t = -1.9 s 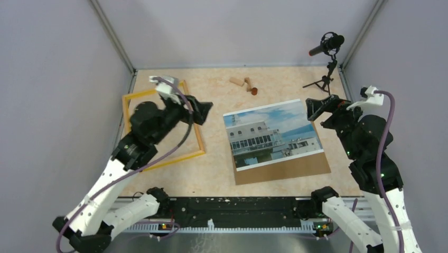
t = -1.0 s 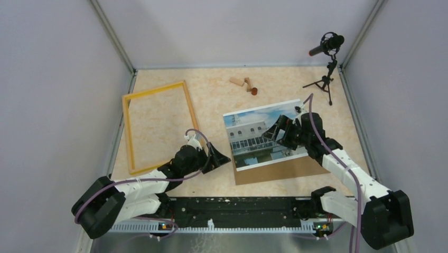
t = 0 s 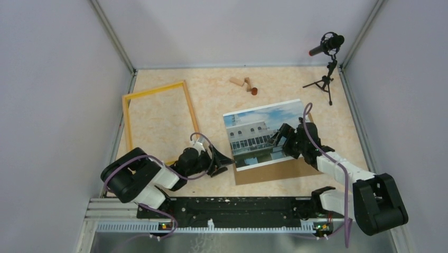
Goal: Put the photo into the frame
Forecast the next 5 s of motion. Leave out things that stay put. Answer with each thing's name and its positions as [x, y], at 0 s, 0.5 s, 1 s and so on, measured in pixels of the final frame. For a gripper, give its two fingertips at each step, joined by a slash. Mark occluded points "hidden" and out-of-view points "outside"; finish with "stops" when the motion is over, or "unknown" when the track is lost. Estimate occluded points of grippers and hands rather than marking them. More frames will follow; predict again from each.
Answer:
clear glazing sheet: [273, 137] [273, 137] [273, 137] [273, 137] [273, 137] [273, 137] [273, 137] [272, 134] [271, 126] [265, 107] [186, 112]
robot's left gripper: [228, 168]/[234, 161] [230, 167]/[234, 162] [235, 161]/[235, 161] [219, 132]/[219, 132] [188, 122]/[188, 122] [192, 130]/[192, 130] [193, 134]/[193, 134] [194, 135]/[194, 135] [190, 142]/[196, 131] [160, 124]/[177, 118] [147, 75]/[168, 74]
robot's right gripper: [268, 141]/[283, 149] [266, 139]/[280, 147] [266, 140]/[280, 148] [273, 129]/[290, 137] [246, 134]/[261, 141] [230, 145]/[239, 159] [240, 141]/[241, 156] [246, 145]/[246, 150] [251, 139]/[251, 140] [264, 114]/[264, 114] [200, 79]/[200, 79]

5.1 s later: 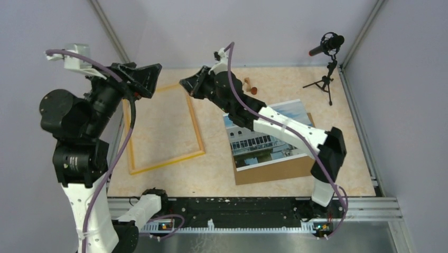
clear glazing sheet: [165, 114] [171, 127] [178, 129] [181, 132] [182, 131] [182, 130] [188, 129] [192, 127] stops
robot's left gripper: [135, 62]/[158, 63] [185, 81]/[204, 81] [180, 102]/[198, 98] [148, 121]/[163, 108] [155, 114]/[169, 103] [156, 96]/[167, 86] [157, 91]/[168, 81] [168, 86]/[176, 77] [174, 91]/[186, 81] [117, 124]/[133, 112] [124, 142]/[138, 130]
robot's right gripper: [182, 80]/[182, 80] [197, 111]/[197, 111] [209, 109]/[212, 111] [213, 118]/[218, 123] [216, 119]/[217, 119] [215, 116]/[215, 116] [223, 117]/[223, 118] [229, 116]/[229, 116] stops

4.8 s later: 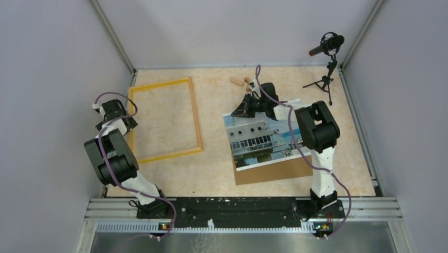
yellow wooden picture frame: [164, 120] [169, 120] [174, 121] stops
clear glazing sheet: [196, 126] [195, 126] [195, 126] [193, 125] [186, 123] [184, 122] [181, 121] [179, 121] stops
robot's left gripper: [115, 139]/[130, 128] [135, 143]/[147, 130] [145, 152]/[156, 137] [148, 147]/[160, 134] [146, 129]/[160, 116] [149, 108]/[166, 97] stops
robot's right gripper: [231, 115]/[231, 115] [230, 113]/[230, 113] [229, 113]/[232, 114] [227, 114]/[227, 114] [210, 107]/[210, 107] [202, 102]/[202, 102] [202, 104]/[202, 104] [201, 100]/[202, 100] [198, 99]/[198, 99] stops

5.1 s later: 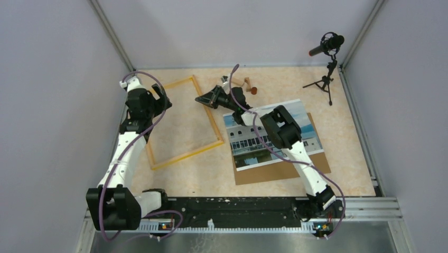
robot's left gripper: [150, 109]/[167, 99] [150, 109]/[167, 99] [150, 109]/[167, 99] [150, 109]/[167, 99] [150, 109]/[167, 99] [150, 109]/[167, 99] [151, 109]/[167, 99] [151, 109]/[167, 99] [150, 109]/[167, 99] [144, 120]/[159, 107] [136, 140]/[146, 125]
robot's right gripper: [195, 99]/[195, 99] [196, 98]/[196, 98] [197, 99]/[197, 99] [198, 103]/[198, 103] [198, 102]/[198, 102] [199, 101]/[199, 101] [200, 100]/[200, 100] [199, 99]/[199, 99] [197, 100]/[197, 100] [195, 103]/[198, 107] [195, 106]/[198, 109]

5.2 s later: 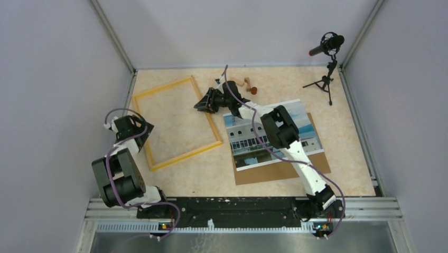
robot's left gripper: [143, 142]/[151, 127] [144, 141]/[151, 125] [145, 139]/[153, 124] [146, 141]/[154, 126] [146, 140]/[153, 124] [146, 139]/[153, 124] [146, 139]/[153, 124] [146, 139]/[153, 124] [147, 139]/[154, 124] [138, 128]/[149, 113] [145, 106]/[160, 95]
robot's right gripper: [194, 108]/[197, 110] [187, 104]/[187, 105] [187, 102]/[187, 102] [191, 108]/[191, 108] [192, 111]/[193, 111] [192, 107]/[192, 107] [193, 107]/[193, 107] [193, 105]/[193, 106] [194, 107]/[194, 107] [194, 107]/[194, 107] [191, 103]/[191, 103]

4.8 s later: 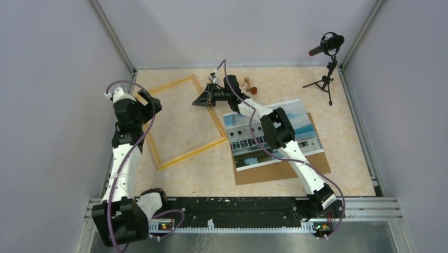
robot's left gripper: [143, 112]/[157, 100] [143, 96]/[159, 85] [144, 96]/[161, 86] [145, 97]/[162, 87] stops
robot's right gripper: [192, 104]/[192, 104] [186, 97]/[186, 97] [181, 98]/[182, 98] [186, 106]/[186, 106] [190, 109]/[190, 109] [191, 109]/[191, 109] stops

